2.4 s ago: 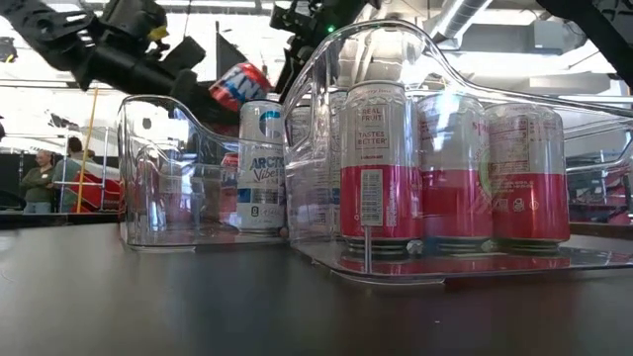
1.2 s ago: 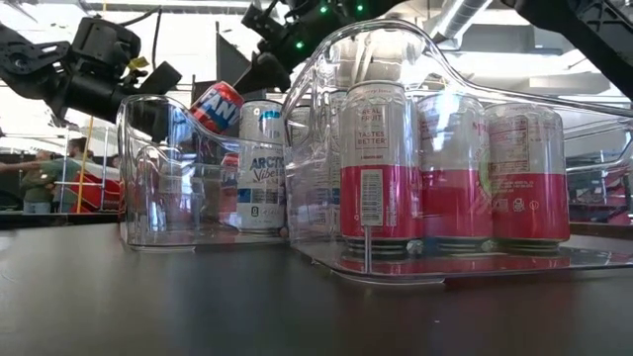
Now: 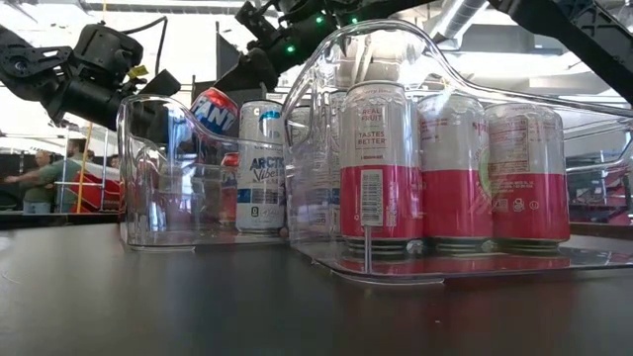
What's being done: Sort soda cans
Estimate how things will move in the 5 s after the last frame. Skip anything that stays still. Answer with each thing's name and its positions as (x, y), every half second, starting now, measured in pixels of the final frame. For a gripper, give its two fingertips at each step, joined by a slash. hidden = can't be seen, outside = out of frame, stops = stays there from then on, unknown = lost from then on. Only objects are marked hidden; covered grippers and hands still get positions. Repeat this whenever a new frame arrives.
orange Fanta can: (207, 128) (199, 128) (198, 137) (196, 150) (195, 155) (195, 155) (195, 155) (194, 157) (188, 169) (183, 182) (183, 184)
left gripper: (206, 143)/(201, 135) (204, 142)/(200, 134) (203, 151)/(199, 143) (198, 166)/(194, 159) (192, 176)/(189, 168) (192, 176)/(189, 168) (192, 175)/(189, 167) (192, 175)/(189, 167) (195, 172)/(187, 167) (198, 170)/(186, 166) (205, 154)/(194, 150)
right gripper: (210, 88)/(215, 91) (191, 81)/(196, 84) (190, 92)/(195, 95) (189, 106)/(194, 108) (193, 113)/(198, 115) (193, 112)/(198, 114) (194, 112)/(199, 114) (195, 114)/(200, 116) (199, 127)/(204, 129) (204, 140)/(209, 142) (203, 132)/(208, 134)

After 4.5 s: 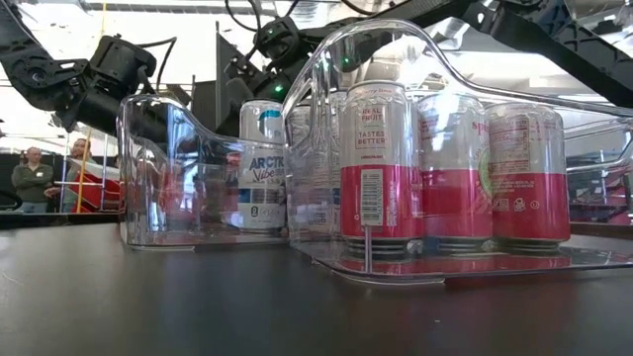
left gripper: (198, 170)/(186, 166) (205, 154)/(194, 150) (213, 138)/(202, 135) (237, 109)/(229, 107) (243, 98)/(235, 97) (242, 97)/(235, 96) (243, 94)/(236, 94) (253, 96)/(243, 97) (272, 107)/(255, 109) (276, 130)/(258, 131) (279, 149)/(261, 149)
right gripper: (204, 140)/(209, 142) (203, 132)/(208, 134) (203, 123)/(208, 125) (217, 94)/(222, 97) (241, 95)/(247, 98) (322, 90)/(328, 93) (395, 72)/(401, 75) (438, 96)/(452, 100) (453, 112)/(479, 118) (443, 124)/(478, 128) (435, 137)/(477, 140)

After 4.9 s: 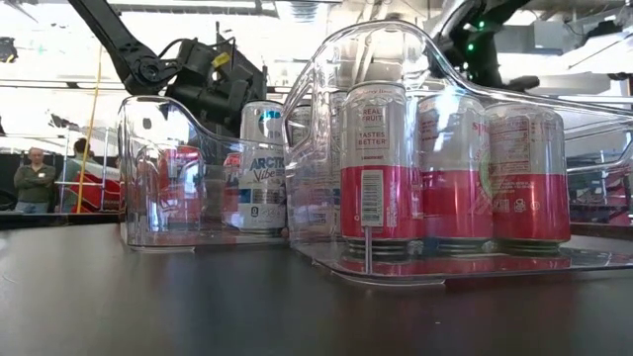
right gripper: (435, 133)/(477, 136) (435, 150)/(477, 153) (433, 154)/(475, 157) (432, 159)/(473, 162) (432, 162)/(472, 165) (432, 171)/(470, 174) (434, 176)/(466, 178) (435, 176)/(464, 178) (435, 173)/(464, 175) (423, 150)/(453, 153) (409, 89)/(438, 95)

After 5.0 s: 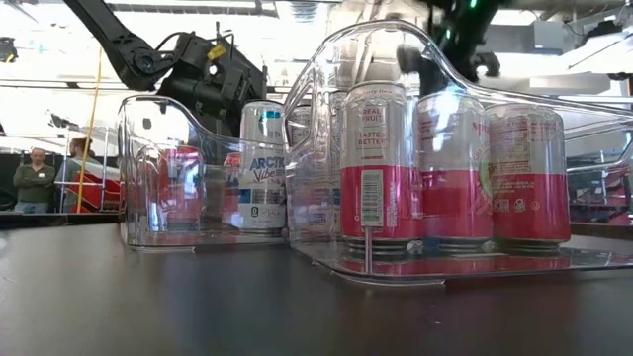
tall white and blue Celsius can: (419, 105) (364, 35) (308, 17) (276, 84) (269, 125) (267, 130) (261, 124) (253, 119) (258, 138) (260, 150) (261, 151)
left gripper: (275, 145)/(257, 145) (269, 140)/(251, 140) (269, 140)/(251, 140) (267, 142)/(250, 142) (267, 142)/(250, 142) (269, 119)/(255, 120) (247, 44)/(240, 47) (242, 51)/(226, 55) (229, 59)/(213, 64) (232, 65)/(218, 71) (248, 65)/(240, 68)
right gripper: (409, 89)/(438, 95) (358, 10)/(389, 23) outside (264, 70)/(284, 67) (262, 106)/(282, 101) (258, 114)/(279, 109) (248, 105)/(271, 101) (239, 97)/(264, 94) (242, 117)/(266, 112) (243, 130)/(267, 124) (243, 130)/(267, 124)

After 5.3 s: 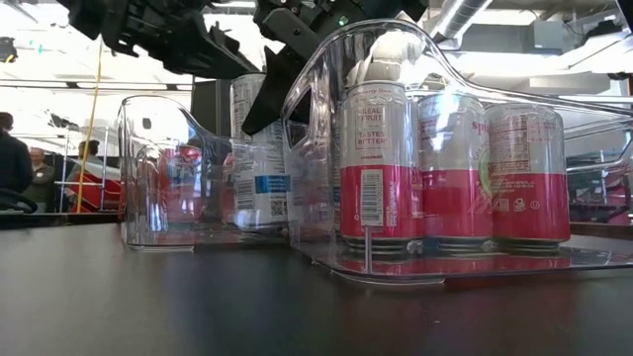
left gripper: (262, 73)/(255, 76) (264, 75)/(257, 78) (265, 79)/(258, 82) (266, 80)/(259, 83) (267, 80)/(260, 83) (267, 79)/(260, 82) (267, 77)/(260, 81) (259, 70)/(253, 74) (235, 65)/(229, 70) (217, 76)/(203, 80) (255, 108)/(234, 111)
right gripper: (243, 132)/(267, 126) (243, 133)/(267, 127) (236, 123)/(271, 119) (224, 102)/(273, 100) (232, 64)/(267, 66) (241, 35)/(263, 37) (239, 16)/(262, 21) (238, 12)/(262, 20) (240, 12)/(263, 14) (249, 22)/(262, 22) (289, 16)/(297, 18)

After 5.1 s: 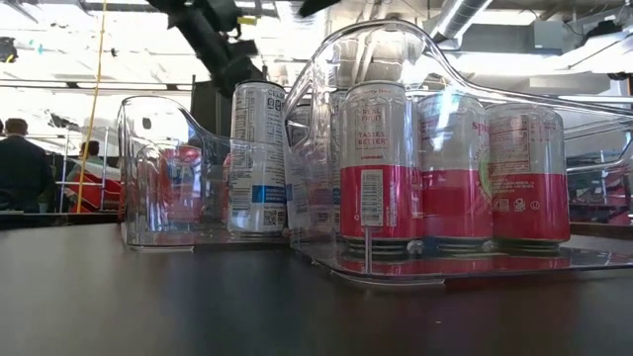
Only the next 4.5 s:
left gripper: (265, 114)/(243, 117) (289, 133)/(261, 136) (293, 138)/(266, 141) (298, 142)/(270, 145) (303, 151)/(275, 153) (308, 164)/(282, 166) (311, 175)/(286, 177) (311, 175)/(288, 177) (301, 120)/(278, 124) (273, 56)/(247, 52)
right gripper: (299, 14)/(306, 16) (347, 6)/(353, 8) outside outside outside outside outside outside outside outside

